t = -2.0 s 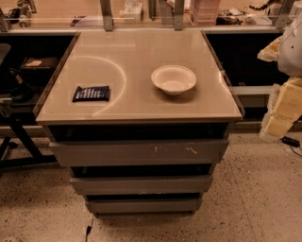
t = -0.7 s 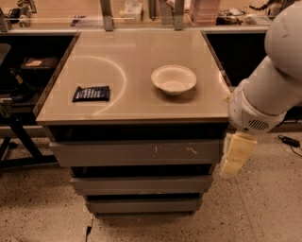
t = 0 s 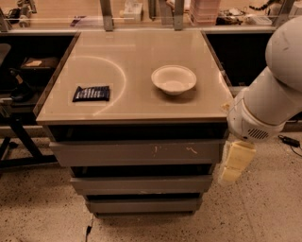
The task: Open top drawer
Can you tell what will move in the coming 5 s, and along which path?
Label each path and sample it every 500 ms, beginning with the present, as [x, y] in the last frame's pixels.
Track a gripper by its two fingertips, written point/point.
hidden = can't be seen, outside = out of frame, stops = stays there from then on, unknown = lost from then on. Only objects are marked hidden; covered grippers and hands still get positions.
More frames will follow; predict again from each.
grey wooden drawer: [139, 127] [139, 127] [139, 127] [139, 127] [139, 127] [139, 127] [139, 127] [139, 128] [139, 129] [139, 131] [139, 134]
robot gripper with yellow fingers: [222, 107]/[224, 183] [203, 125]/[201, 195] [192, 136]/[186, 202] [185, 140]/[179, 202] [182, 138]/[176, 197] [182, 137]/[176, 193] [184, 136]/[178, 192] [185, 138]/[179, 195] [186, 139]/[180, 198] [186, 141]/[181, 200] [187, 144]/[184, 205]

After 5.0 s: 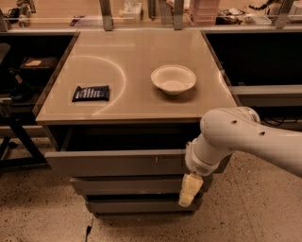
grey wooden drawer: [139, 134] [138, 141] [138, 150] [139, 155] [139, 155] [139, 155] [139, 157] [139, 159] [139, 165] [139, 170] [139, 173]
robot gripper with yellow fingers: [187, 144]/[184, 205] [191, 155]/[193, 217] [198, 169]/[204, 232] [203, 175]/[213, 240] [199, 172]/[208, 237] [195, 171]/[202, 235] [196, 177]/[203, 240] [198, 180]/[207, 240] [204, 188]/[215, 240] [209, 194]/[223, 240] [216, 199]/[231, 240]

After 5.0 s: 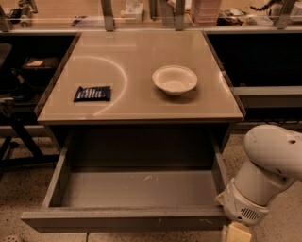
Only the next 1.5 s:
robot gripper with yellow fingers: [216, 199]/[231, 240] [223, 207]/[239, 240] [247, 195]/[262, 240] [271, 183]/[285, 240]

